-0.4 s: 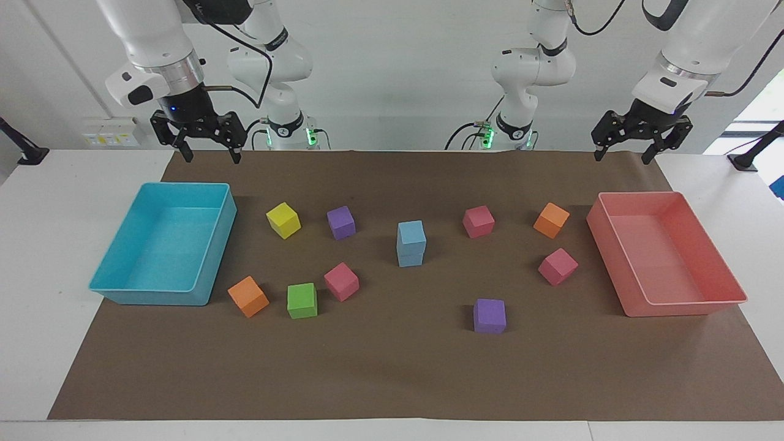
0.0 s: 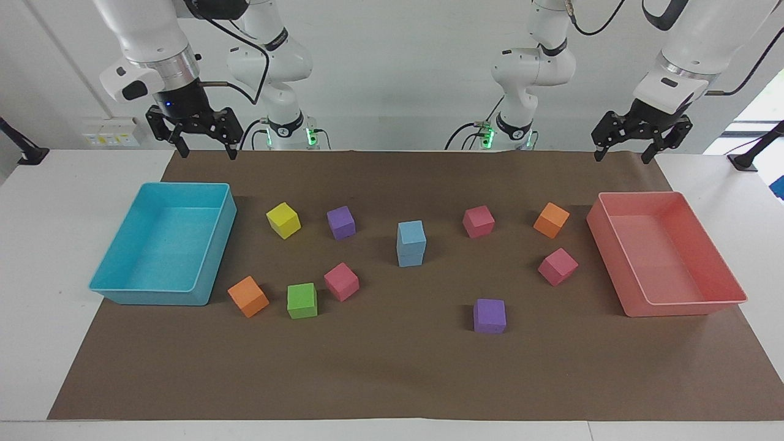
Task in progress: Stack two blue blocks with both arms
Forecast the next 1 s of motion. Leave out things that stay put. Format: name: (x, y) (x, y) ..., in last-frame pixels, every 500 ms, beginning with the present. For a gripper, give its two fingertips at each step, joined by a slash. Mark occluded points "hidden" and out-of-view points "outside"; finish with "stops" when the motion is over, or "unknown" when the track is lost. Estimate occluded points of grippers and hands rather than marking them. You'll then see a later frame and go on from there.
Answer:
robot's right gripper: (151, 136)/(196, 139) (164, 145)/(208, 147) (168, 146)/(212, 147)

